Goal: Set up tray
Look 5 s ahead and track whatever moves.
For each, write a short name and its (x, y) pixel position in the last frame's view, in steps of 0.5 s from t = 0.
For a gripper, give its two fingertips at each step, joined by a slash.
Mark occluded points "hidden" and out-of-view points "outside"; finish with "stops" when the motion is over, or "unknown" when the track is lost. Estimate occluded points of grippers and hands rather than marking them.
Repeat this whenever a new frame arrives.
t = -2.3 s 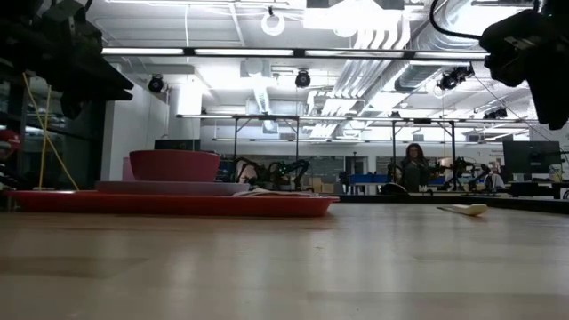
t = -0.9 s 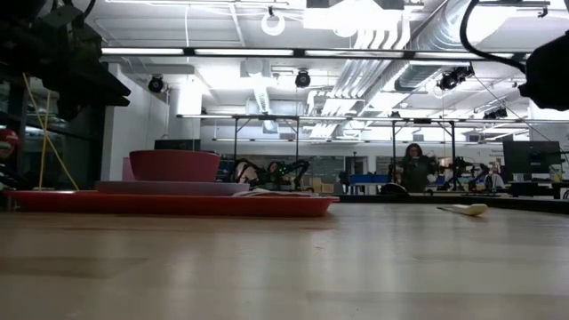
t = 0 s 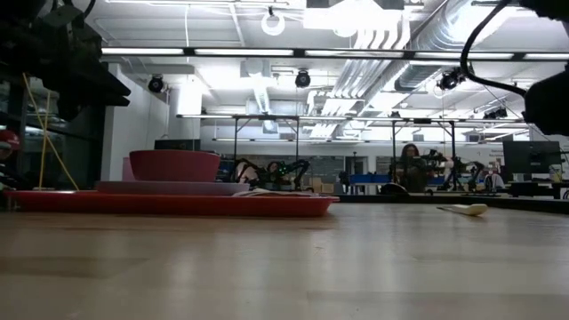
metal fork: hidden hidden hidden hidden hidden (564, 193) (547, 171) (501, 158) (448, 154) (390, 146) (334, 141)
robot's left gripper: (128, 105)/(129, 94) (128, 105)/(129, 94) (128, 105)/(129, 94) (128, 105)/(129, 94) (128, 105)/(129, 94) (128, 105)/(129, 94) (128, 105)/(129, 94) (129, 104)/(129, 94) (140, 73)/(137, 63) (138, 78)/(134, 68) (143, 99)/(140, 88)
robot's right gripper: outside outside outside outside outside outside outside (478, 159)/(478, 159) (424, 153)/(424, 153) (374, 141)/(374, 141) (324, 133)/(324, 133)

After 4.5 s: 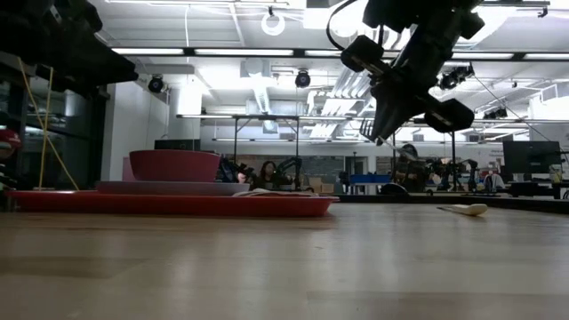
metal fork: (390, 146) (334, 141) (298, 149) (282, 163) (281, 178) (283, 184) (284, 186) (286, 187) (288, 189) (285, 194) (284, 196)
robot's left gripper: (138, 78)/(134, 68) (143, 99)/(140, 88) (146, 100)/(142, 89) (146, 100)/(142, 89) (145, 99)/(141, 89) (145, 99)/(140, 88) (144, 98)/(139, 87) stops
robot's right gripper: (374, 141)/(374, 141) (324, 133)/(324, 133) (278, 130)/(278, 130) (280, 149)/(280, 149) (279, 176)/(279, 176) (282, 181)/(282, 181) (282, 183)/(282, 183) (285, 184)/(285, 184) (285, 184)/(285, 184) (280, 182)/(289, 186) (276, 181)/(288, 186)

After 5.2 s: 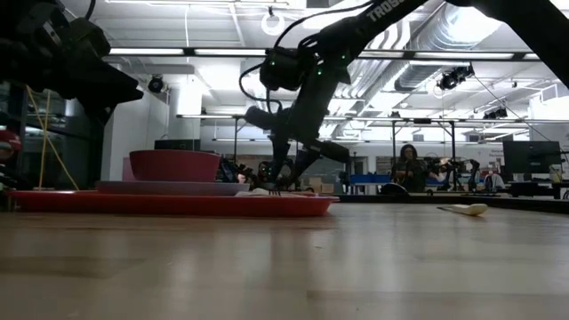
robot's right gripper: (274, 182)/(285, 186) (273, 205)/(281, 208) (274, 206)/(283, 209) (282, 207)/(291, 210) (284, 206)/(293, 209) (281, 204)/(290, 206) (283, 192)/(291, 194) (289, 194)/(298, 197) (299, 198)/(308, 200) stops

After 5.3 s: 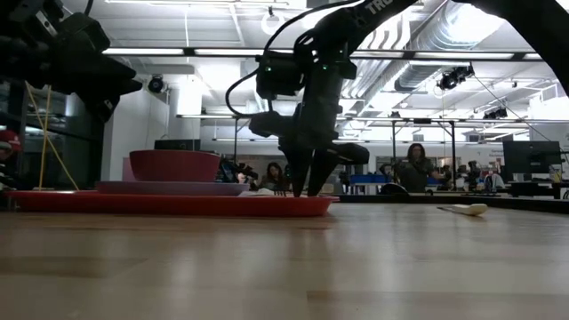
robot's right gripper: (298, 197)/(307, 200) (296, 197)/(305, 199) (298, 198)/(307, 200) (297, 206)/(307, 208) (288, 204)/(298, 207) (278, 198)/(287, 201) (263, 191)/(272, 196) (262, 190)/(271, 195) (278, 178)/(287, 182) (284, 182)/(292, 185) (289, 203)/(297, 207)

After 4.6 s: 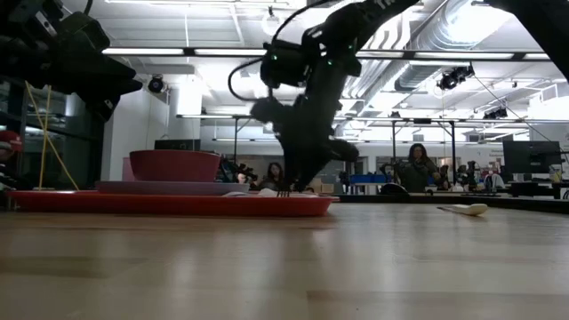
metal fork: (292, 196) (292, 196) (293, 195) (295, 195) (297, 195) (301, 194) (303, 194) (302, 194) (300, 194) (293, 196) (291, 196)
robot's left gripper: (140, 87)/(133, 74) (140, 87)/(133, 73) (141, 86)/(133, 72) (142, 83)/(134, 69) (142, 83)/(134, 70) (142, 83)/(134, 70) (142, 83)/(134, 70) (143, 77)/(135, 63) stops
robot's right gripper: (288, 187)/(296, 190) (293, 207)/(301, 211) (299, 211)/(307, 214) (302, 212)/(309, 215) (303, 212)/(309, 215) (304, 210)/(311, 212) (298, 170)/(305, 174) (297, 185)/(304, 188) (295, 201)/(302, 204) (291, 200)/(299, 203) (296, 191)/(303, 195)

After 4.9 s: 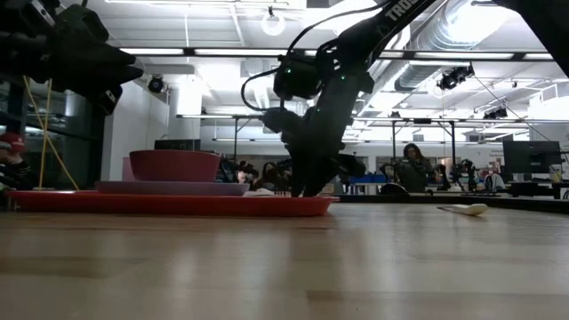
robot's left gripper: (141, 74)/(132, 59) (141, 74)/(132, 59) (140, 74)/(134, 55) (130, 65)/(124, 44) (139, 25)/(132, 4) (168, 37)/(168, 17) (158, 33)/(162, 13) (32, 12)/outside outside outside outside
robot's right gripper: (294, 198)/(301, 201) (301, 166)/(308, 170) (339, 136)/(345, 139) (385, 110)/(392, 111) (414, 104)/(421, 103) (442, 56)/(448, 58) (466, 58)/(471, 62) (462, 80)/(466, 86) (463, 76)/(467, 83) stops

